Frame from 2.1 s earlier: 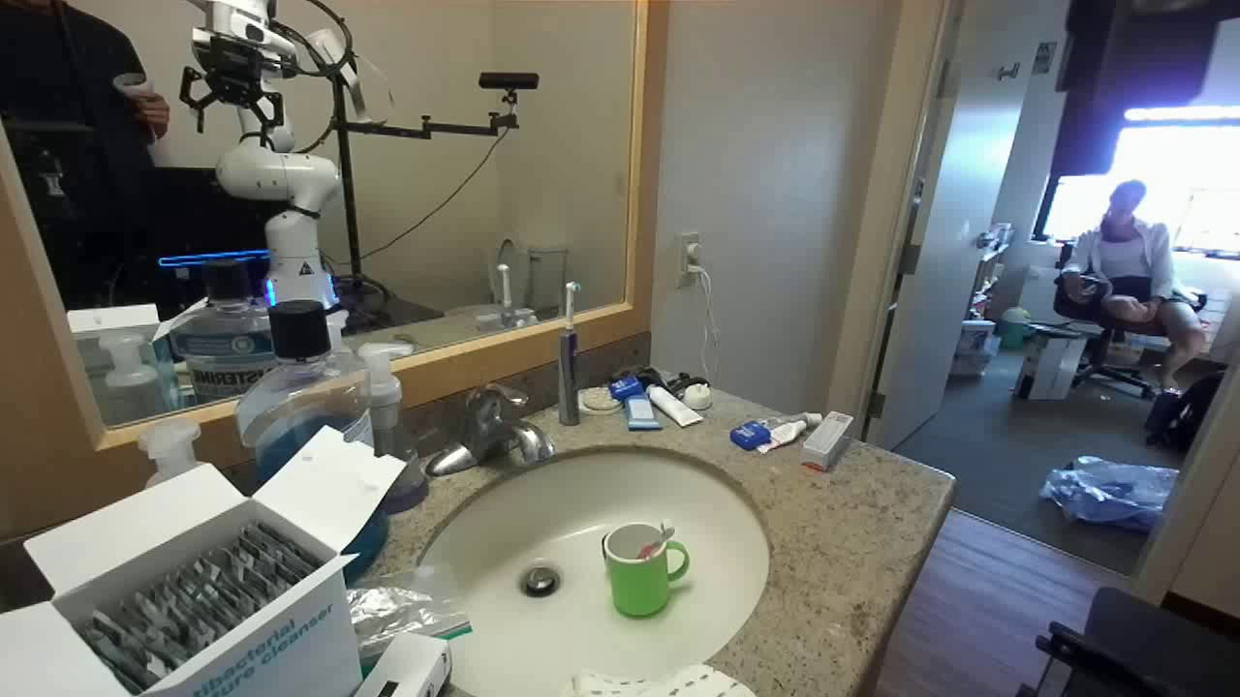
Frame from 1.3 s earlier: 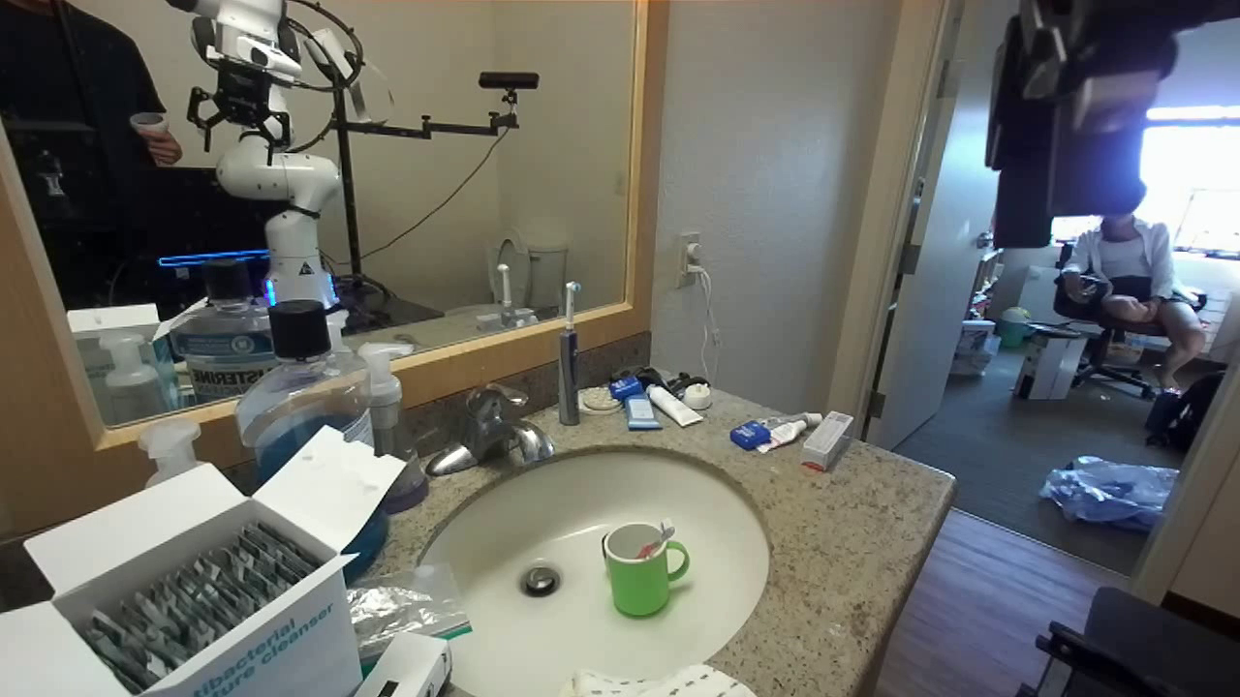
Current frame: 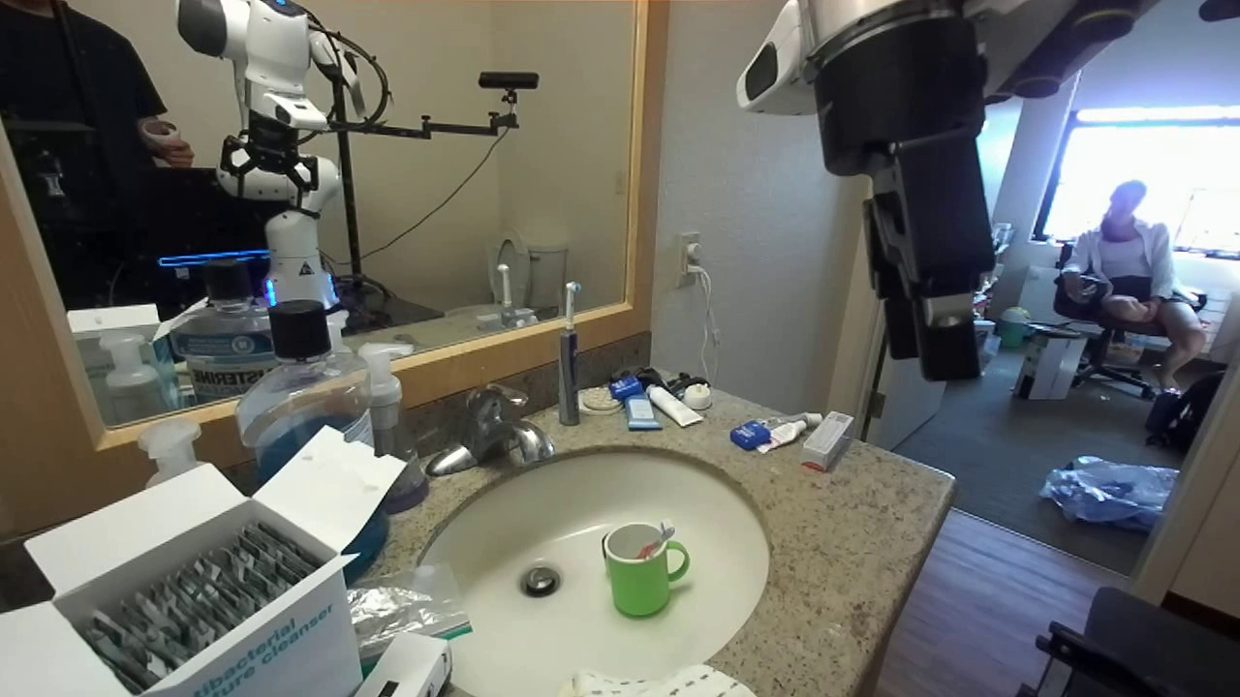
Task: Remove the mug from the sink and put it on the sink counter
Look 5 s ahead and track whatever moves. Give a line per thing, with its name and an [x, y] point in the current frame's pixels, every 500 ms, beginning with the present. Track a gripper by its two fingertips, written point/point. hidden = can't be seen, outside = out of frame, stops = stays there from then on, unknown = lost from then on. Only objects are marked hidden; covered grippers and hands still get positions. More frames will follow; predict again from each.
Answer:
gripper: [915, 359]/[952, 379] [814, 413]/[842, 445] [803, 476]/[839, 512] [801, 483]/[837, 519] [799, 470]/[839, 508] [762, 500]/[785, 532] [755, 504]/[778, 537] [713, 512]/[737, 548] [687, 529]/[715, 564] [673, 535]/[697, 570] [671, 542]/[693, 573]

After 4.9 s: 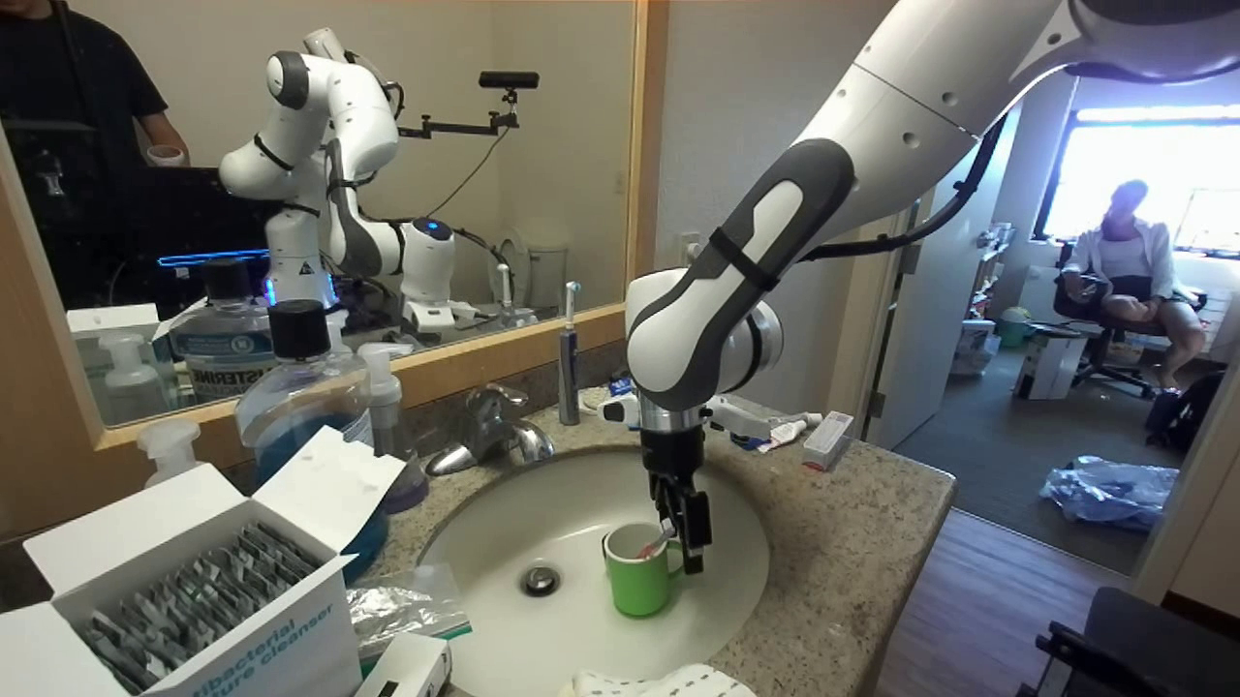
green mug with toothbrush: [641, 569] [641, 569] [639, 569] [628, 555] [654, 507] [681, 457] [705, 407] [710, 391] [706, 381] [700, 376] [715, 382]
gripper: [671, 539]/[694, 572] [677, 559]/[686, 573] [676, 560]/[680, 567] [665, 547]/[670, 553] [693, 502]/[698, 507] [719, 453]/[724, 458] [744, 413]/[746, 416] [754, 398]/[755, 400] [730, 388]/[729, 390] [731, 387]/[729, 389] [750, 401]/[746, 403]

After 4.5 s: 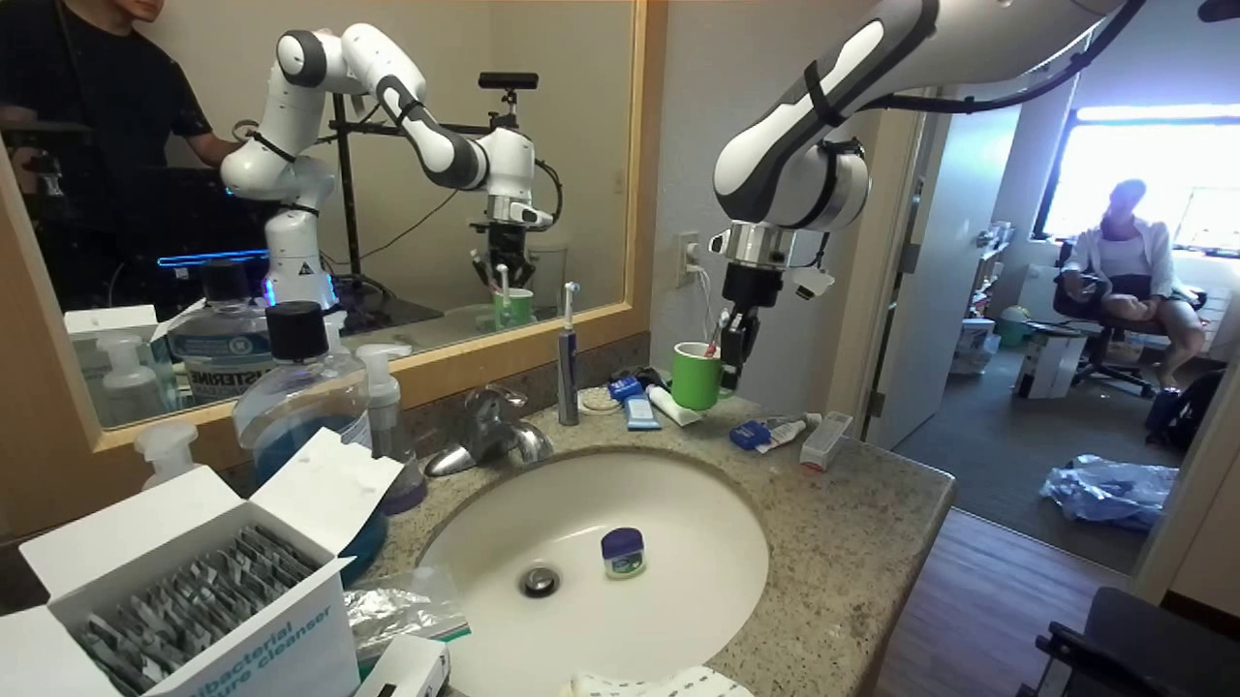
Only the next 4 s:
green mug with toothbrush: [699, 376] [714, 382] [729, 388] stops
gripper: [730, 386]/[728, 388] [749, 400]/[745, 402] [758, 400]/[753, 402] [762, 400]/[757, 402] [762, 400]/[757, 402] [768, 397]/[752, 405] [778, 386]/[755, 399] [808, 381]/[791, 400] [830, 385]/[839, 412]

